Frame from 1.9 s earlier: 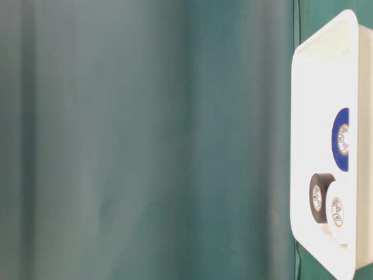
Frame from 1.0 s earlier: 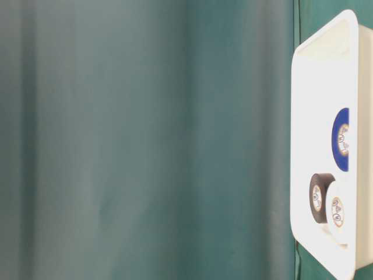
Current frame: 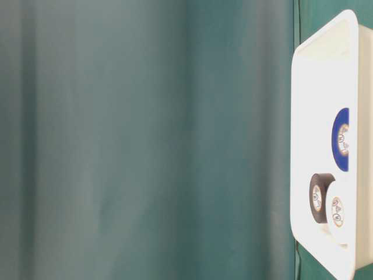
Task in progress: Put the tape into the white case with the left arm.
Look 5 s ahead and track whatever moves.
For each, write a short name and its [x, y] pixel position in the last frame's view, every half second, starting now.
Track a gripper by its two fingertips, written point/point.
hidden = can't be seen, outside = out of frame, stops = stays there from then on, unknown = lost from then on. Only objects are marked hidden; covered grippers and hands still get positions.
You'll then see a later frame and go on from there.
yellow tape roll: hidden hidden hidden hidden hidden hidden [287, 278] [284, 238] [291, 194] [305, 172] [320, 149]
robot's left gripper: outside outside outside outside outside outside outside [286, 235]/[289, 232] [277, 165]/[281, 160] [281, 139]/[284, 133] [278, 144]/[290, 128]

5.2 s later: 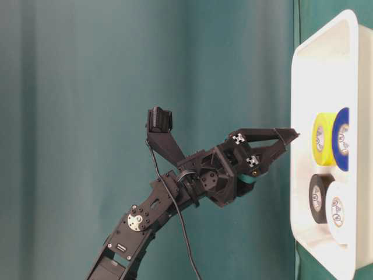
robot's left gripper: [278, 143]/[289, 129] [280, 182]/[291, 171] [290, 253]/[303, 249] outside outside outside outside outside outside outside outside

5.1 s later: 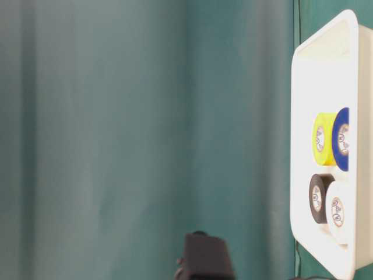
teal tape roll: hidden hidden hidden [369, 276] [352, 273] [323, 218] [305, 140] [294, 96] [288, 93] [297, 90] [338, 78]
robot's left gripper: outside outside outside outside outside [325, 235]/[335, 245] [308, 127]/[319, 131] [299, 89]/[308, 88] [288, 87]/[295, 84] [295, 87]/[302, 84] [285, 85]/[315, 75]

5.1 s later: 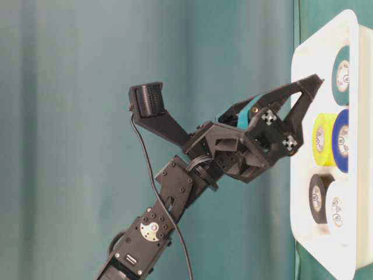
robot's left gripper: [285, 85]/[314, 76] [275, 143]/[302, 143] [262, 239]/[289, 257] outside outside outside outside [321, 245]/outside [336, 172]/outside [358, 164]/outside outside

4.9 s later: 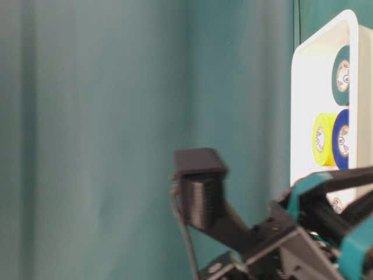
red tape roll: hidden hidden hidden hidden hidden [345, 144] [285, 110] [276, 98] [297, 94] [317, 90] [325, 89]
robot's left gripper: outside outside outside outside outside [355, 149]/[372, 160] [282, 100]/[291, 100] [266, 94]/[273, 91] [262, 93]/[268, 90] [259, 90]/[281, 79] [263, 96]/[286, 86]

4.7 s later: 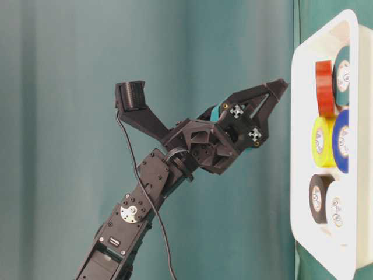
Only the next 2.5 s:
robot's left gripper: [259, 90]/[281, 80] [259, 109]/[281, 102] [242, 179]/[263, 183] [240, 247]/[262, 262] [235, 276]/outside outside

